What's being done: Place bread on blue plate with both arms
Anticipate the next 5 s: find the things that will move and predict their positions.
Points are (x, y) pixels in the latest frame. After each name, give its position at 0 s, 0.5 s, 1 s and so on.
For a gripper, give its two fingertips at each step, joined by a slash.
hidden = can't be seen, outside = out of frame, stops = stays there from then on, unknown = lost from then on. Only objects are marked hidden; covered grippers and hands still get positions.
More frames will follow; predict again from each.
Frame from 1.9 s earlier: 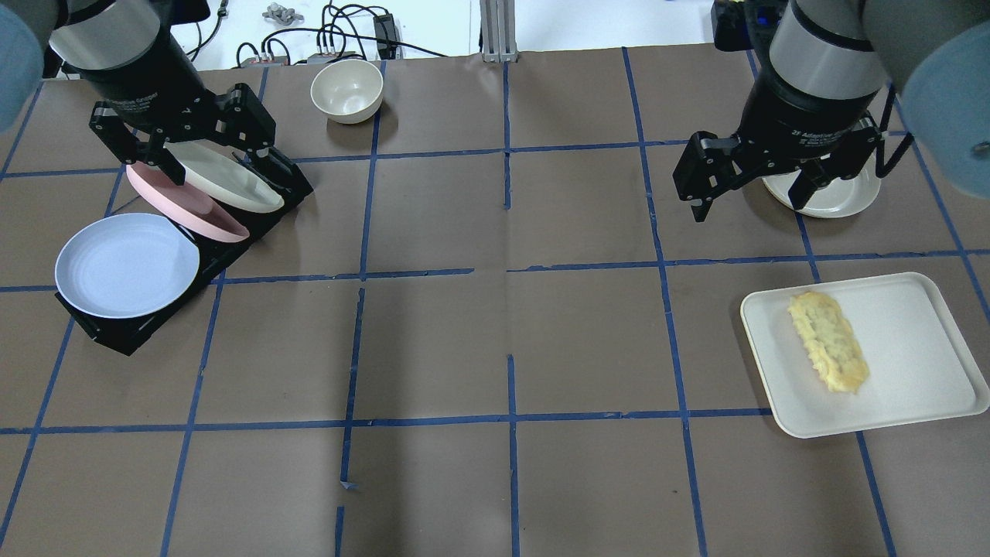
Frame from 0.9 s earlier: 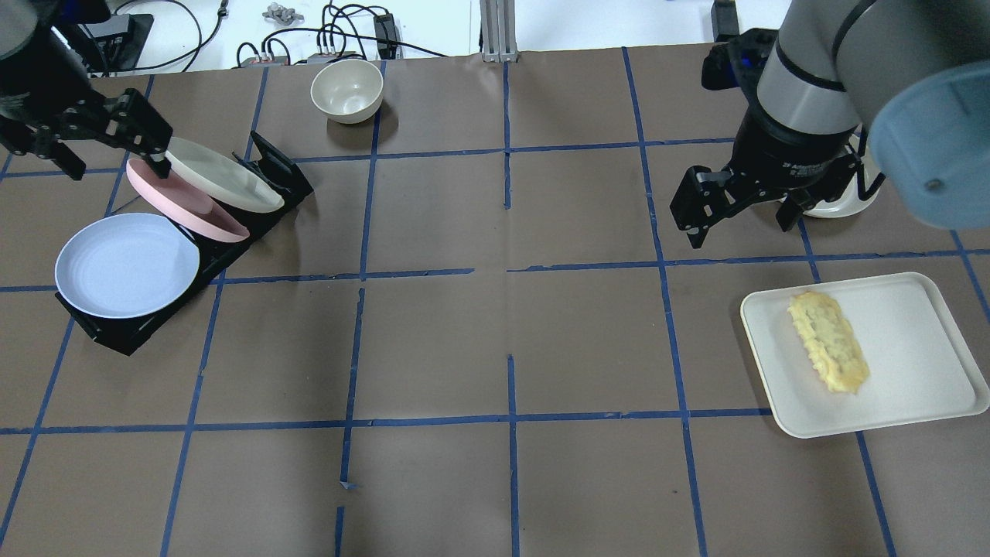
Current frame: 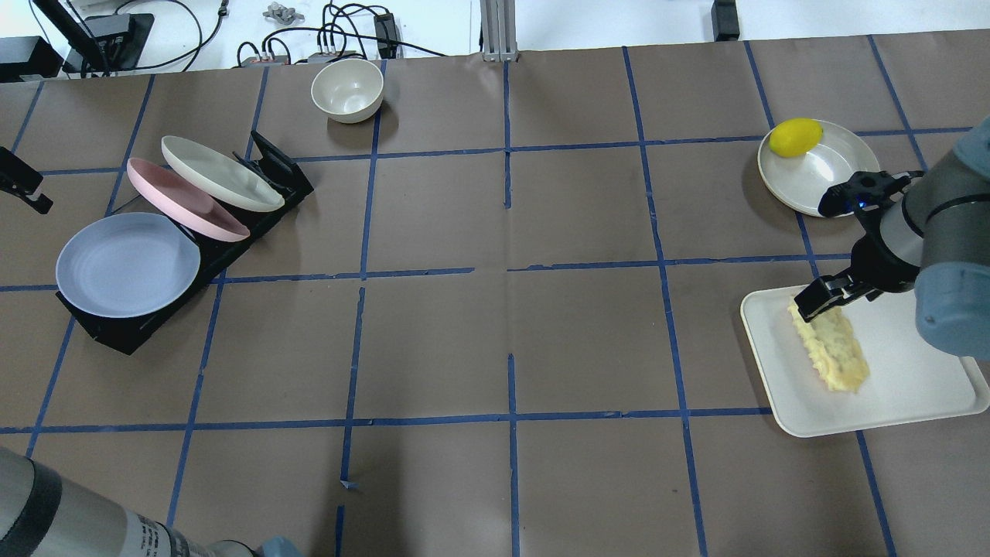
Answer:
blue plate: (127, 265) (127, 265) (127, 265) (127, 264) (133, 260) (119, 253) (81, 257) (141, 252) (279, 222) (422, 201) (471, 221)
yellow bread: (829, 340) (828, 341) (825, 344) (828, 346) (829, 344) (819, 315) (798, 267) (752, 230) (727, 222) stops
robot's left gripper: outside/(45, 208) (45, 236)/(90, 233) (64, 249)/(103, 246) (77, 255)/(104, 253) (83, 245)/(85, 245) (68, 236)/(70, 236) (12, 239)/(14, 239) (43, 238)/(46, 238) (214, 205)/(217, 205) (365, 192)/(367, 192) (438, 213)/(441, 213)
robot's right gripper: (805, 313)/(864, 295) (810, 327)/(864, 314) (802, 340)/(854, 329) (807, 345)/(839, 339) (817, 340)/(826, 338) (809, 309)/(817, 309) (780, 256)/(790, 255) (729, 214)/(740, 213) (708, 216)/(719, 215) stops

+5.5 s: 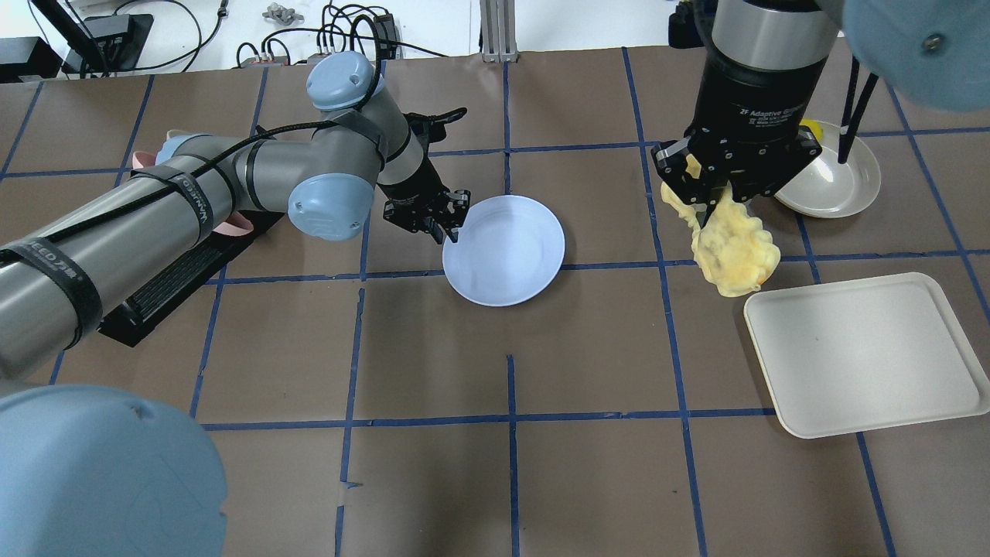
yellow bread: (722, 231) (689, 251) (569, 252) (523, 238) (518, 227) (525, 221) stops
robot's left gripper: (446, 237)/(453, 236) (372, 218)/(422, 210) (250, 202)/(317, 190) (195, 176)/(274, 164) (188, 163)/(268, 155) (181, 159)/(262, 151) (181, 159)/(262, 152) (182, 161)/(263, 153) (177, 163)/(259, 155) (172, 177)/(256, 168) (173, 178)/(256, 169)
robot's right gripper: (705, 224)/(718, 223) (681, 244)/(693, 242) (554, 234)/(564, 232) (512, 224)/(521, 221) (502, 213)/(517, 209) (490, 205)/(536, 193) (507, 184)/(563, 170) (594, 160)/(658, 143) (656, 214)/(729, 199) (692, 283)/(773, 269) (688, 233)/(772, 220)

